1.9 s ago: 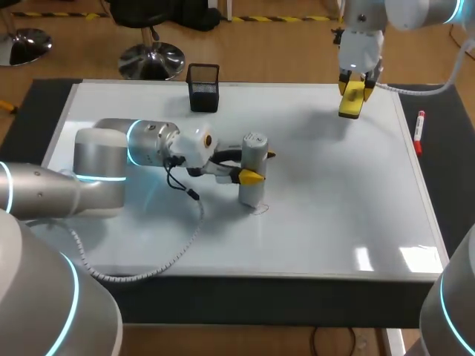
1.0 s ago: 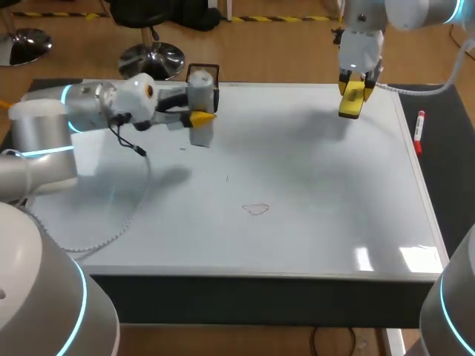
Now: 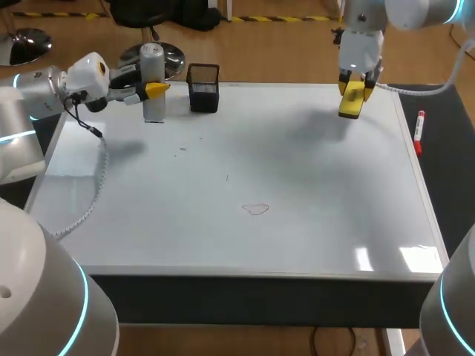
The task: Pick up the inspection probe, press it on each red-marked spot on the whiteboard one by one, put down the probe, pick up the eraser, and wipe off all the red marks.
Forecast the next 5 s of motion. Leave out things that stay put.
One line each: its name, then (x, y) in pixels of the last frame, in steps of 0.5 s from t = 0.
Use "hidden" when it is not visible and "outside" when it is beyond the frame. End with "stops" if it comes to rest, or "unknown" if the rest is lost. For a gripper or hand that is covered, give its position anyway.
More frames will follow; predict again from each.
yellow whiteboard eraser: (353, 99) (351, 99) (332, 114) (302, 138) (277, 167) (257, 187) (243, 197) (240, 203) (250, 204) (263, 201) (266, 197)
robot's right gripper: (356, 94) (356, 94) (338, 100) (303, 126) (274, 163) (258, 178) (238, 188) (238, 195) (251, 196) (264, 193) (277, 190)

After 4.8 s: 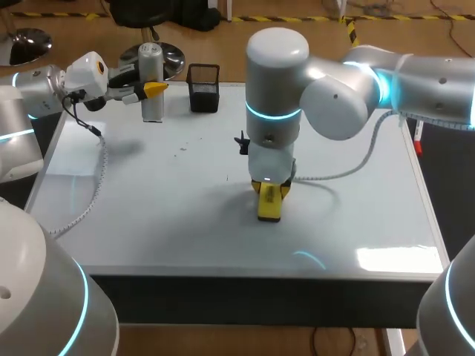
yellow whiteboard eraser: (270, 200) (261, 193) (252, 187) (241, 197) (235, 207) (238, 210) (247, 213) (263, 215) (280, 204) (299, 178) (318, 152)
robot's right gripper: (272, 192) (279, 185) (255, 173) (237, 190) (235, 198) (237, 204) (247, 205) (268, 208) (279, 204) (294, 169) (317, 145)

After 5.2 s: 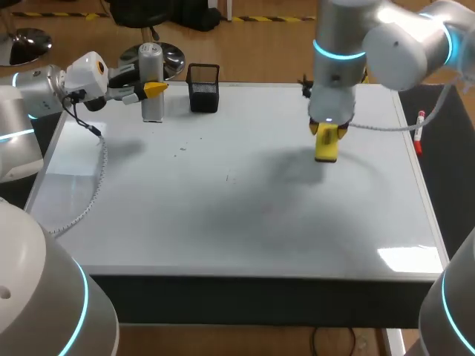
yellow whiteboard eraser: (327, 141) (317, 117) (305, 97) (283, 92) (269, 91) (263, 96) stops
robot's right gripper: (328, 134) (331, 103) (307, 91) (283, 85) (269, 85) (263, 90) (262, 87) (271, 73) (298, 52) (328, 38) (351, 34)

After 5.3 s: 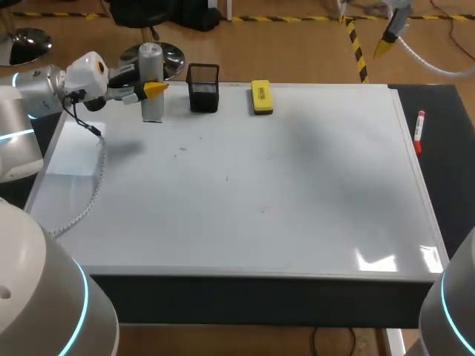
grey cylindrical probe: (151, 82) (152, 82) (152, 82) (167, 62) (182, 42) (198, 37) (203, 43) (203, 50) (203, 56) (202, 61) (201, 66)
robot's left gripper: (160, 73) (160, 73) (161, 73) (173, 53) (190, 27) (206, 28) (212, 33) (212, 40) (210, 47) (209, 51) (211, 53)

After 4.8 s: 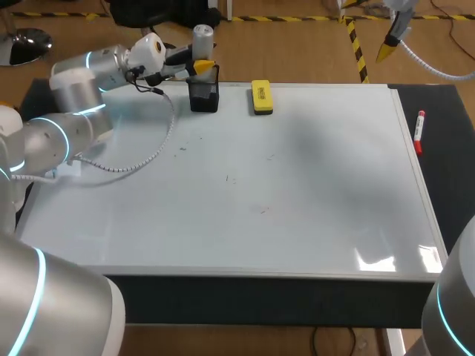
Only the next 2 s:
robot's left gripper: (210, 53) (211, 53) (204, 44) (186, 32) (171, 37)

